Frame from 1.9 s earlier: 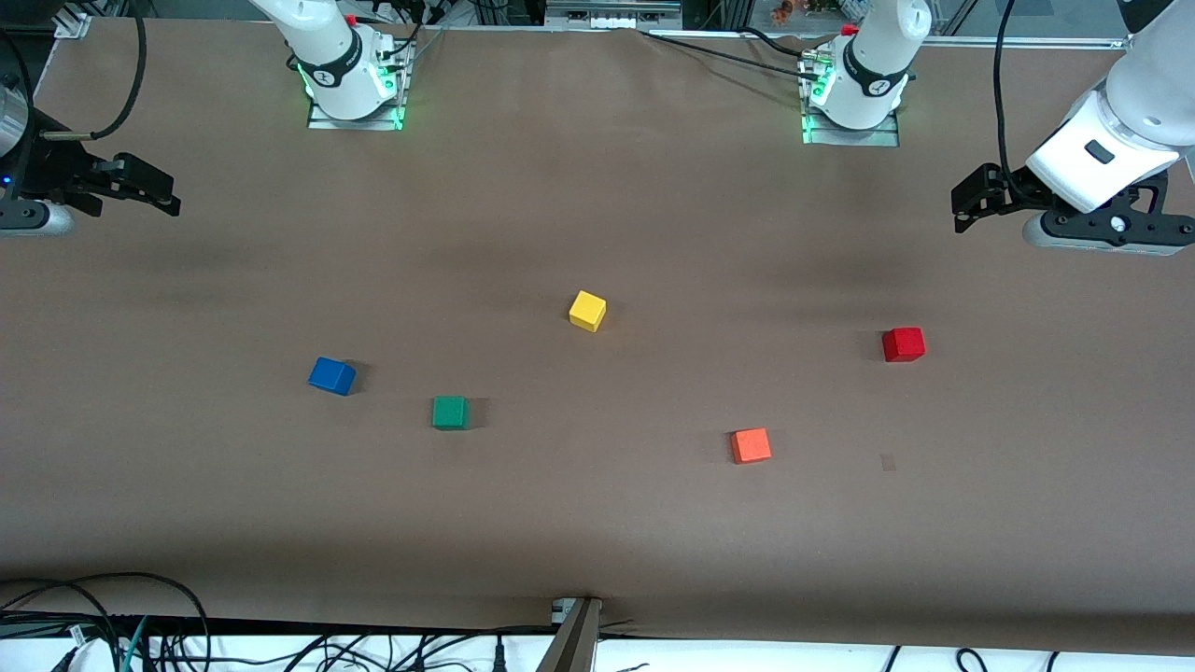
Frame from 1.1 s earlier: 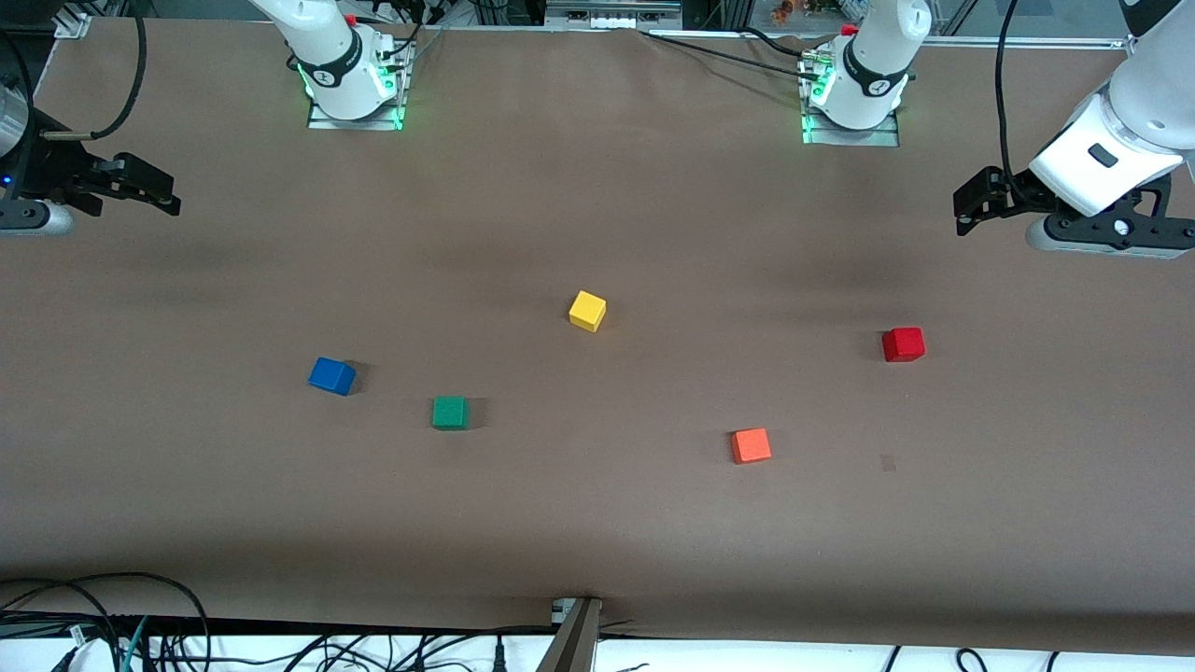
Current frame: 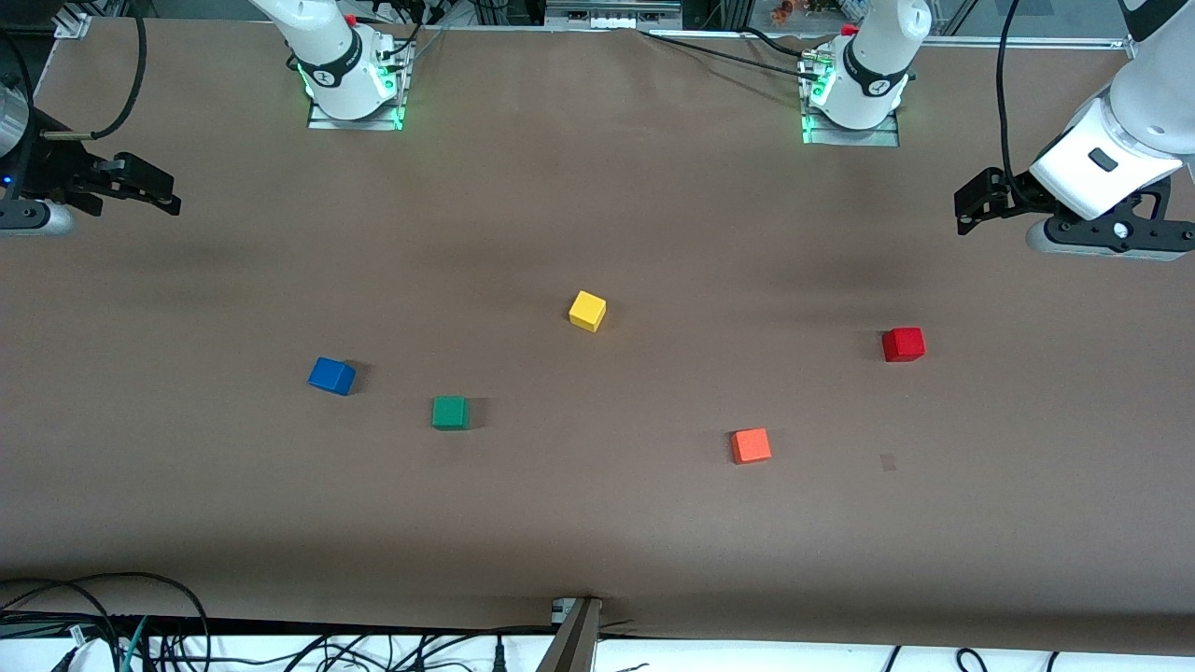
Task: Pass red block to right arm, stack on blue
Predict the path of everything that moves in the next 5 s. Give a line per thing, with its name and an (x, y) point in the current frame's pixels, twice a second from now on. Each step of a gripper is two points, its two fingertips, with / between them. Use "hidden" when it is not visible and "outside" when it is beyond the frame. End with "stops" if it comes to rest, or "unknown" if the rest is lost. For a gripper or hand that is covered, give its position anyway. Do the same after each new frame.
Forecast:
robot's left gripper: (962, 227)/(1041, 233) (962, 228)/(1040, 234) (962, 228)/(1040, 234) (967, 206)/(1048, 213) (996, 191)/(1082, 193) (1040, 205)/(1130, 217) (1056, 231)/(1144, 247) (1020, 243)/(1099, 245) (963, 295)/(1028, 291) (909, 320)/(963, 314) (880, 348)/(928, 344)

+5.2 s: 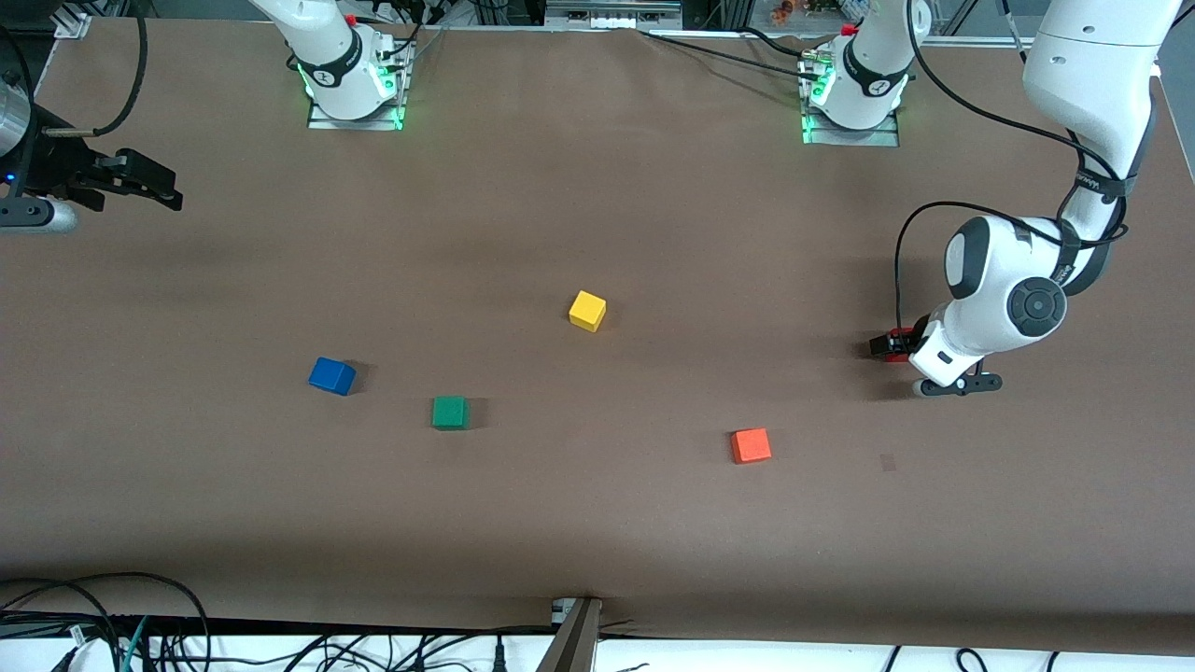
red block: (904, 343) (904, 344) (898, 349) (859, 360) (753, 351) (637, 321) (521, 292) (469, 277) (451, 270) (432, 263) (425, 262)
robot's left gripper: (876, 351)/(924, 347) (882, 351)/(921, 348) (890, 349)/(919, 349) (845, 361)/(875, 368) (735, 338)/(760, 354) (601, 299)/(622, 328) (500, 264)/(517, 306) (434, 246)/(452, 290) (424, 241)/(442, 285) stops
robot's right gripper: (104, 204)/(176, 204) (105, 203)/(177, 202) (105, 203)/(177, 202) (105, 203)/(177, 202) (121, 197)/(189, 195) (256, 205)/(297, 192) (365, 262)/(360, 264) (397, 273)/(375, 292) (441, 274)/(417, 298) (463, 263)/(444, 288) (458, 241)/(445, 261)

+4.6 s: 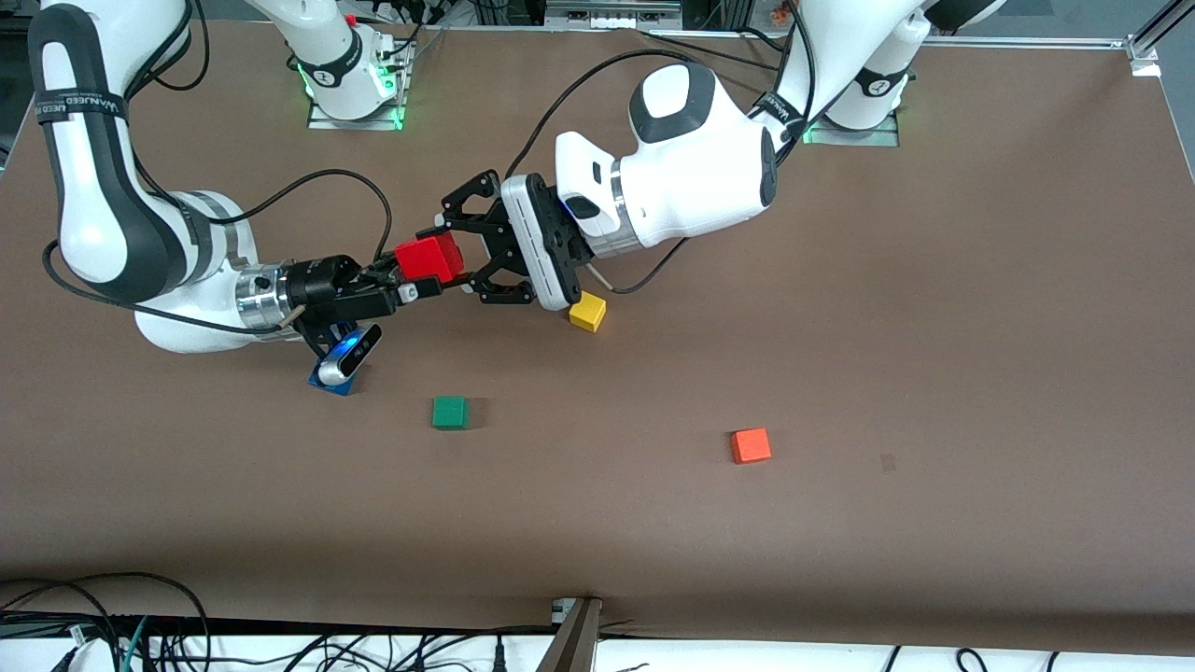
red block: (428, 261) (425, 263) (422, 264) (410, 266) (382, 274) (351, 309) (330, 342) (316, 366) stops
robot's left gripper: (420, 237)/(438, 280) (419, 237)/(438, 281) (419, 232)/(446, 289) (477, 257)/(511, 332) (691, 251)/(713, 328) (868, 183)/(905, 254) (941, 144)/(1015, 189) (961, 156)/(1047, 179) (943, 157)/(1030, 171) (977, 154)/(1063, 162) (973, 191)/(1052, 193)
robot's right gripper: (462, 255)/(444, 282) (457, 243)/(447, 258) (452, 245)/(441, 261) (444, 247)/(442, 260) (393, 257)/(407, 266) (353, 294)/(379, 297) (309, 357)/(341, 356) (301, 368)/(332, 367) (304, 368)/(337, 367) (283, 353)/(335, 355) (225, 291)/(287, 295)

